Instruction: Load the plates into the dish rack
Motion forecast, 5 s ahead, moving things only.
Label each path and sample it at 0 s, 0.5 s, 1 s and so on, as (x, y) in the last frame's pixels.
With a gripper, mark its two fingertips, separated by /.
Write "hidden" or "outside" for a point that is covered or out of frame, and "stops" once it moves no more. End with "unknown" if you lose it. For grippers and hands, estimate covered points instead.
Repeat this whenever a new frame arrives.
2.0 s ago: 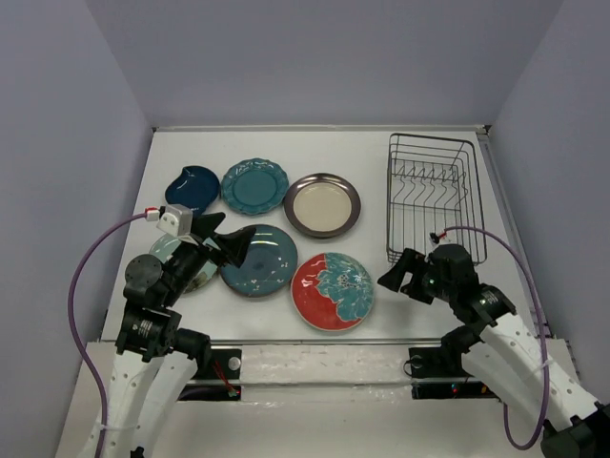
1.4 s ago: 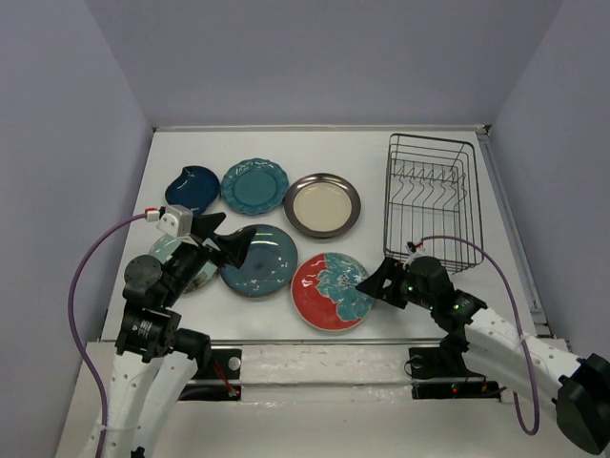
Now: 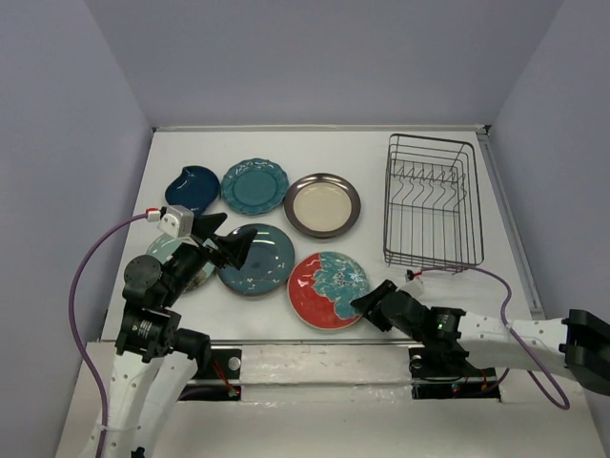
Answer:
red and teal floral plate: (329, 290) (326, 287) (332, 285) (354, 272) (403, 226) (453, 181) (468, 169) (458, 178) (455, 164) (457, 159) (457, 159)
black wire dish rack: (433, 202) (433, 202) (433, 202) (433, 202) (433, 202) (433, 202) (433, 202) (433, 202) (434, 193) stops
robot's left gripper: (226, 213)/(255, 228) (227, 214)/(255, 228) (227, 213)/(255, 228) (226, 213)/(255, 228) (227, 214)/(255, 229) (237, 221)/(264, 242) (236, 225)/(263, 246) (236, 225)/(262, 246) (235, 224)/(262, 245) (235, 222)/(262, 241) (222, 215)/(252, 226)
robot's right gripper: (352, 304)/(360, 311) (353, 301)/(355, 304) (362, 296)/(362, 296) (366, 257)/(367, 256) (446, 160)/(447, 160) (513, 158)/(514, 158) (500, 159)/(501, 159) (481, 172)/(482, 172) (473, 158)/(474, 158) (479, 126)/(511, 131) (364, 165)/(370, 165)

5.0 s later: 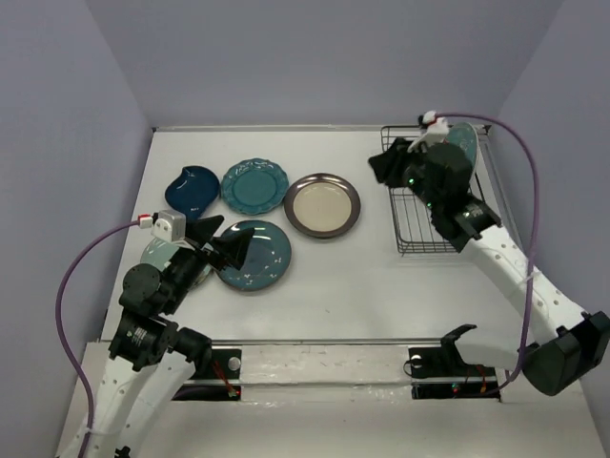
smooth dark teal plate: (253, 255) (253, 255) (253, 255) (253, 255) (272, 248) (319, 196) (436, 125) (442, 134) (447, 139) (447, 150) (445, 159)
robot's right gripper: (375, 155)/(384, 155) (277, 270)/(296, 272) (281, 267)/(295, 273) (278, 257)/(283, 261) (298, 259)/(298, 260) (354, 188)/(354, 188) (469, 111)/(470, 111) (457, 123)/(457, 123) (470, 122)/(470, 122) (462, 147)/(463, 147) (453, 135)/(483, 139)

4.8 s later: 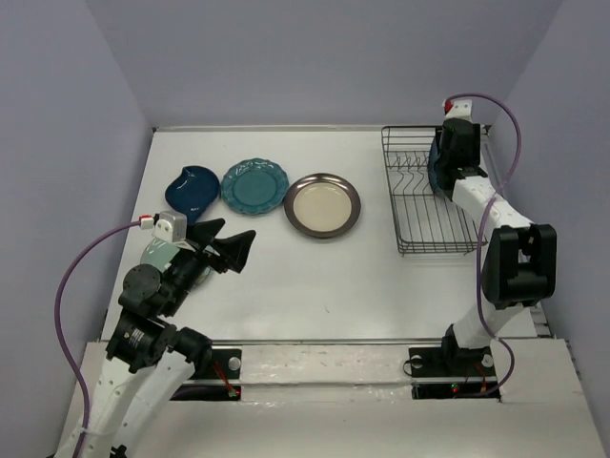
pale green flower plate: (176, 261) (176, 261) (176, 261) (176, 261) (178, 261) (206, 256) (322, 190) (426, 132) (437, 141) (440, 156) (439, 164)
robot's left gripper: (224, 219)/(253, 229) (219, 216)/(249, 223) (183, 207)/(217, 204) (190, 214)/(223, 212) (191, 215)/(224, 214) (191, 215)/(224, 214) (191, 214)/(225, 214) stops
robot's right gripper: (458, 149)/(475, 148) (417, 117)/(443, 122) (250, 258)/(259, 256) (208, 257)/(221, 260) (199, 259)/(204, 261) (223, 266)/(223, 266) (304, 206)/(304, 206) (456, 132)/(456, 132) (462, 137)/(463, 137) (454, 149)/(454, 149) (443, 157)/(460, 159)

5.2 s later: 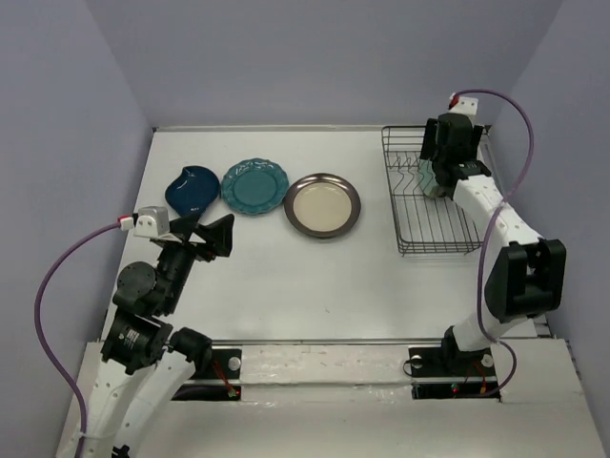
cream plate with metallic rim: (322, 205) (322, 205) (322, 205) (322, 205) (322, 205) (323, 210) (321, 214) (325, 195) (393, 134) (425, 134) (427, 143)
robot's right gripper: (436, 146)/(463, 150) (334, 185)/(353, 192) (326, 220)/(336, 236) (335, 226)/(340, 241) (339, 227)/(339, 229) (337, 223)/(338, 224) (343, 210)/(345, 211) (339, 191)/(341, 191) (432, 116)/(433, 117) (447, 115)/(449, 115) (446, 122)/(447, 121)

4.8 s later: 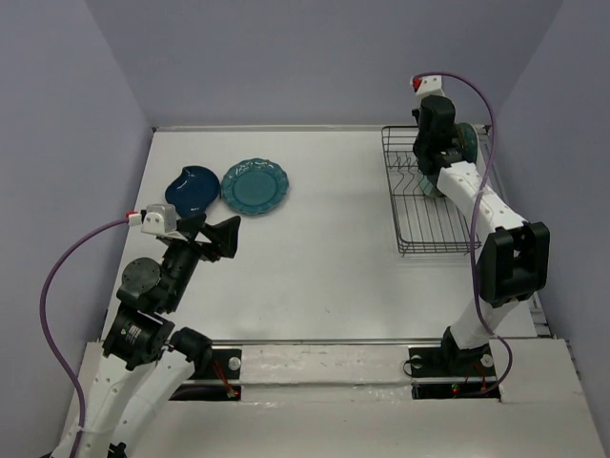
cream plate with metallic rim: (428, 135) (425, 155) (425, 158) (426, 158) (426, 158) (426, 158) (426, 158) (426, 158) (426, 158) hidden (426, 158)
scalloped teal plate: (254, 186) (254, 186) (254, 186) (254, 186) (254, 186) (254, 186) (257, 186) (262, 186) (318, 151) (400, 106) (403, 131)
robot's right gripper: (448, 119)/(449, 119) (438, 137)/(439, 136) (431, 142)/(454, 142) (388, 119)/(418, 124) (296, 193)/(311, 201) (273, 187)/(283, 199) (270, 191)/(270, 192) (281, 195)/(282, 195) (318, 154)/(318, 154) (421, 113)/(422, 113) (421, 125)/(421, 125)

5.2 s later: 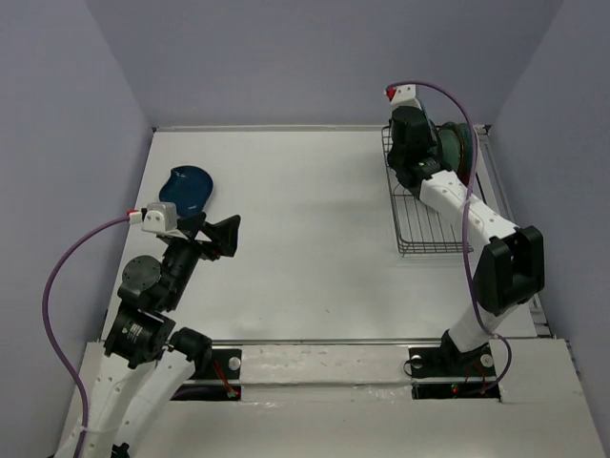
scalloped teal plate: (405, 143) (406, 162) (416, 163) stops
navy leaf-shaped plate: (187, 193) (187, 193) (187, 193) (187, 193) (187, 193) (187, 193) (187, 192) (196, 185) (238, 179) (285, 191) (297, 203)
robot's left gripper: (205, 212)/(238, 215) (205, 212)/(238, 215) (206, 212)/(238, 214) (226, 209)/(256, 206) (170, 219)/(190, 197) (157, 228)/(171, 207) (162, 214)/(170, 201) (171, 195)/(171, 195) (216, 179)/(216, 179) (262, 189)/(262, 189) (264, 201)/(279, 192)
robot's right gripper: (428, 126)/(429, 126) (424, 152)/(424, 152) (422, 162)/(433, 164) (395, 135)/(425, 141) (335, 198)/(361, 192) (335, 204)/(359, 197) (330, 208)/(353, 201) (321, 215)/(342, 208) (292, 204)/(315, 202) (293, 188)/(318, 189) (325, 193)/(328, 193)

